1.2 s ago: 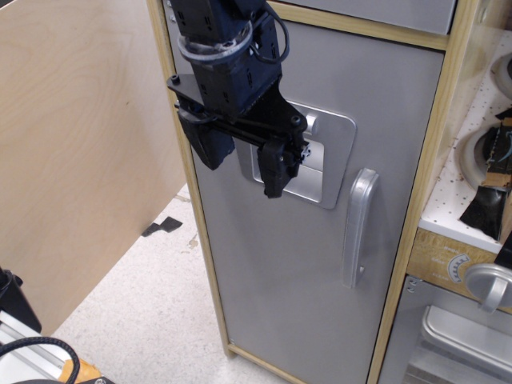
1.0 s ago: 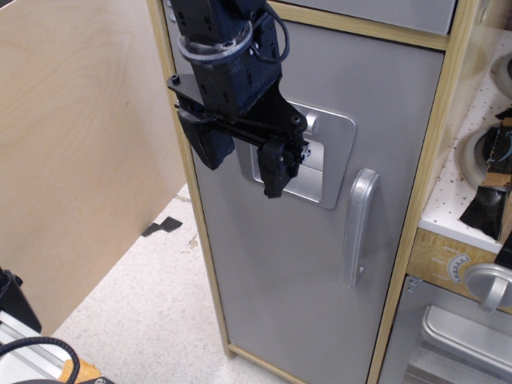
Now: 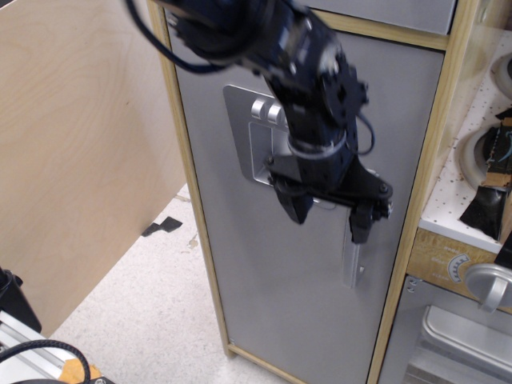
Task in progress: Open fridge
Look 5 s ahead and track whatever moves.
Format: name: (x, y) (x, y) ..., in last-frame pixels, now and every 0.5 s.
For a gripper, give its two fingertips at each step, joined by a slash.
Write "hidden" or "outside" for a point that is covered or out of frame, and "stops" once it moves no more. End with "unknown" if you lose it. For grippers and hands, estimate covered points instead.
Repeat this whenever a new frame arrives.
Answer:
gray fridge door: (301, 194) (301, 194) (301, 194) (300, 196) (286, 205) (280, 208) (281, 208) (281, 208) (276, 209) (266, 212) (250, 215)
black robot gripper: (300, 223)/(358, 243) (320, 214)/(377, 230) (335, 208)/(378, 218) (340, 212)/(369, 220) (302, 242)/(342, 253) (304, 269)/(360, 290) (373, 274)/(442, 305) (421, 242)/(488, 274) (406, 220)/(468, 251) (367, 226)/(434, 258) (324, 223)/(389, 256)

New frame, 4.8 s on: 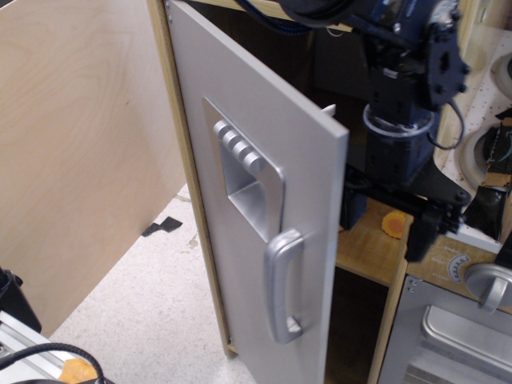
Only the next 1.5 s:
gray fridge door: (259, 214) (237, 217) (214, 221) (196, 224)
black robot gripper: (344, 230)/(413, 262) (293, 214)/(354, 246) (242, 198)/(296, 231) (202, 186)/(249, 219)

